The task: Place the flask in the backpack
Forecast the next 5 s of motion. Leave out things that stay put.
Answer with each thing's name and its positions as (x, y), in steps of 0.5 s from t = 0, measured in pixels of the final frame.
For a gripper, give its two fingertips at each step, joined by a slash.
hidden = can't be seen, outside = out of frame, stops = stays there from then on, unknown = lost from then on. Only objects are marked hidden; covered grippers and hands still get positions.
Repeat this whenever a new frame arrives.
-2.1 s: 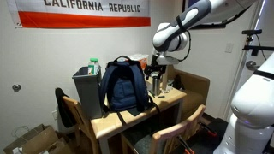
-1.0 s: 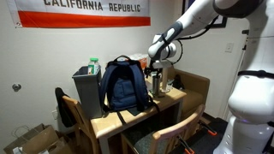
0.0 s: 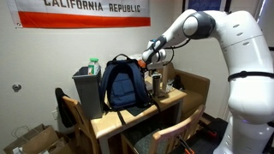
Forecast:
gripper: (152, 74)/(144, 76) (153, 74)/(145, 76) (157, 76)/(149, 78) (159, 77)/(151, 79) (157, 77)/(149, 78) (156, 74)/(148, 75) (164, 71)/(156, 74) (163, 75)/(155, 78) (162, 78)/(154, 80) (160, 76)/(152, 78) (159, 77)/(151, 79)

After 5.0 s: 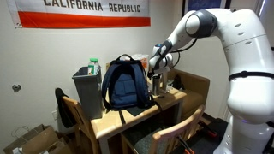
stainless steel flask: (156, 85) (156, 85) (156, 84) (155, 80) (149, 63) (142, 52) (136, 45) (134, 47) (134, 53) (134, 57) (133, 58)
gripper: (159, 77)/(151, 79) (157, 79)/(151, 81) (154, 81)/(152, 81) (153, 76)/(152, 76) (148, 59)/(147, 59) (137, 43)/(137, 43) (132, 36)/(131, 36) (131, 39)/(130, 39) (131, 48)/(130, 48) (131, 51)/(130, 52) (130, 51)/(130, 52)

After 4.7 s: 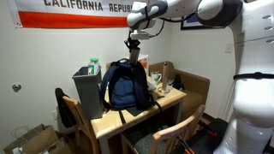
stainless steel flask: (134, 58) (133, 58) (132, 59) (132, 63) (131, 68) (130, 67) (129, 67) (127, 68) (127, 69) (128, 70) (129, 73)
gripper: (131, 52)/(130, 52) (130, 51)/(129, 51) (129, 52)/(129, 52) (130, 58)/(129, 58) (130, 63)/(129, 63) (129, 62)/(129, 62) (126, 57)/(125, 57) (123, 58)/(123, 58) (125, 62)/(124, 62) (129, 67)/(128, 67) (130, 70)/(129, 71)

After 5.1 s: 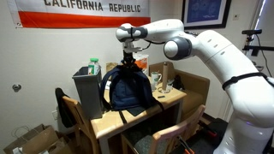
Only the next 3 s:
gripper: (130, 71)/(129, 71) (130, 72)/(129, 72) (135, 73)/(129, 75) (136, 68)/(127, 70) (134, 57)/(125, 58) (137, 43)/(128, 44) (140, 41)/(131, 40)

